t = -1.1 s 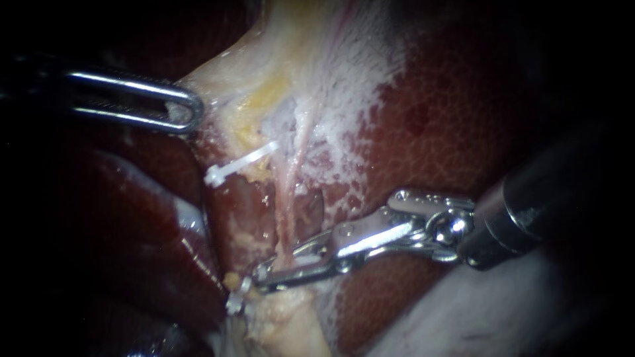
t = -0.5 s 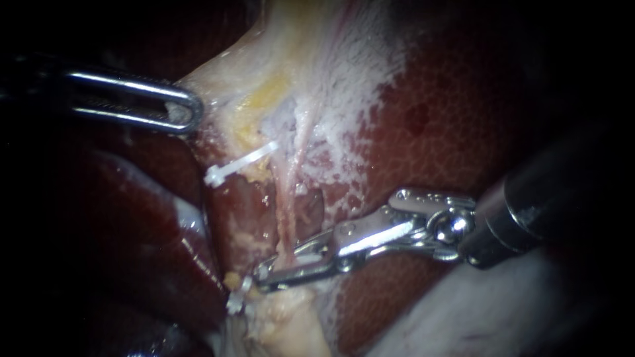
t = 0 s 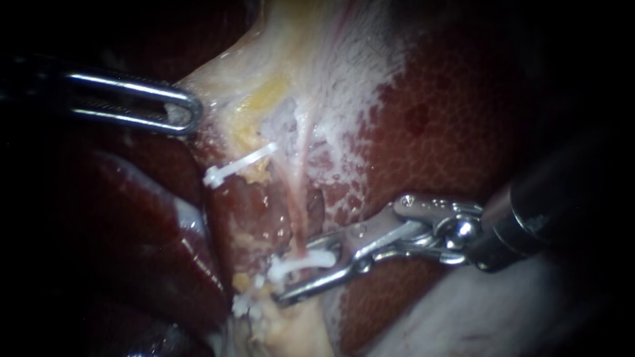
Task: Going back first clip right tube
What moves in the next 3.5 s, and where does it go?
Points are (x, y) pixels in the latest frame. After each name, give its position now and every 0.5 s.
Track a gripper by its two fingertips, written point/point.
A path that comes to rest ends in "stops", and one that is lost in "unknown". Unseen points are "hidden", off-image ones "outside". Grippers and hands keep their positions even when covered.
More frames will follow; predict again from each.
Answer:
white surgical clip: (301, 263) (298, 261) (298, 262) (301, 263) (303, 263) (306, 263) (310, 263) (314, 263)
pale yellowish gallbladder: (271, 82) (271, 82) (270, 83) (271, 85) (273, 86) (277, 88) (286, 91) (293, 93)
white surgical clip: (239, 165) (239, 165) (238, 166) (239, 169) (242, 171) (251, 175) (278, 183) (301, 189)
left gripper: (200, 117)/(197, 111) (200, 117)/(197, 111) (200, 119)/(197, 113) (201, 122)/(198, 116) (204, 126)/(201, 120) (212, 133)/(209, 127) (242, 152)/(239, 146) (265, 168)/(263, 162)
right gripper: (270, 260)/(275, 299) (271, 234)/(273, 290) (285, 224)/(290, 285) (320, 210)/(330, 274) (354, 191)/(364, 259) (383, 176)/(392, 247) (385, 179)/(394, 250) (387, 180)/(397, 252)

